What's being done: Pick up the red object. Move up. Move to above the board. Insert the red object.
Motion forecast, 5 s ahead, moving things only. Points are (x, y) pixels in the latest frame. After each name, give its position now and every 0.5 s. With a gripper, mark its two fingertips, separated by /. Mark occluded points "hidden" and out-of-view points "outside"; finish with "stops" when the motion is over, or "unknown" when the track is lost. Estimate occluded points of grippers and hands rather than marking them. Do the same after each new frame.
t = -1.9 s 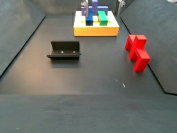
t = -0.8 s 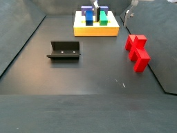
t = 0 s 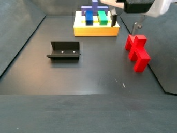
red three-legged block: (137, 52) (137, 52) (137, 52) (137, 52) (137, 53) (138, 53) (138, 53) (138, 53) (139, 52) (140, 52) (142, 45)
gripper: (113, 25)/(132, 34) (120, 27)/(135, 37) (129, 32)/(139, 43) (134, 33)/(142, 44) (134, 34)/(142, 46) (136, 36)/(144, 47) (136, 36)/(144, 47) (138, 38)/(142, 44) (139, 37)/(142, 42) (139, 37)/(143, 42) (141, 30)/(144, 35)

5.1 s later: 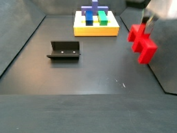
red three-legged block: (142, 43) (140, 23) (137, 4) hidden hidden hidden hidden hidden (95, 1) (96, 6) (95, 6)
gripper: (142, 27)/(147, 31) outside outside outside outside outside outside outside outside outside outside

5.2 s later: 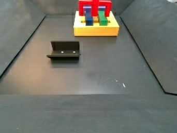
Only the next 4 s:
red three-legged block: (95, 6) (96, 6) (97, 7) (97, 7) (97, 7) (98, 9) (98, 11) (97, 12) (96, 13)
gripper: outside outside outside outside outside (95, 0)/(103, 0) (94, 1)/(101, 2) (93, 3)/(101, 4) (92, 4)/(99, 4)

